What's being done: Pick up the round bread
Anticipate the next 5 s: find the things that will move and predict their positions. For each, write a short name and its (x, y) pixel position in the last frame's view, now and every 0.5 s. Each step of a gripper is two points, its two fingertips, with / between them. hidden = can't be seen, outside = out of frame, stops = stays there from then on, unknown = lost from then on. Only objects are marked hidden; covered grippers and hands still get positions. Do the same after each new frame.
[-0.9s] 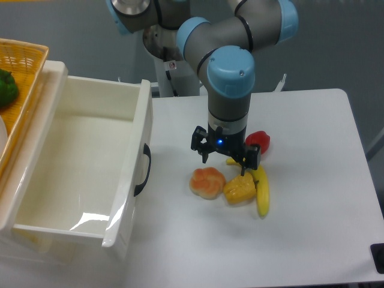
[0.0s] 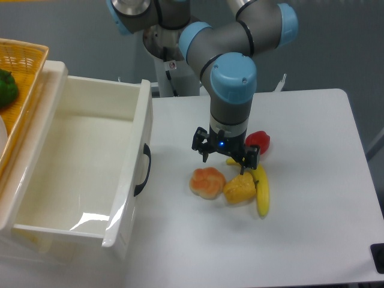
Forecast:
gripper: (240, 171)/(206, 160) (241, 175)/(208, 163) (233, 176)/(203, 162) (221, 183)/(196, 164) (211, 190)/(189, 168) (209, 191)/(187, 169) (209, 192)/(188, 170) (210, 194)/(190, 173) (209, 192)/(193, 176) (207, 190)/(195, 179) (206, 188)/(202, 185)

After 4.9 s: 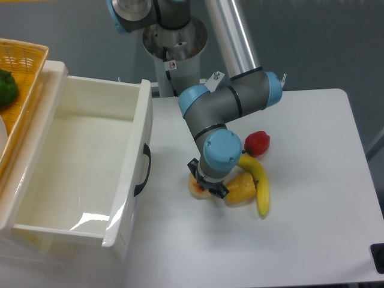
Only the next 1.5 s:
round bread roll: (203, 184) (204, 176) (205, 167) (206, 158)
gripper: (206, 188)/(202, 185) (205, 187)/(203, 185) (209, 175)/(207, 174) (210, 162)/(208, 160)

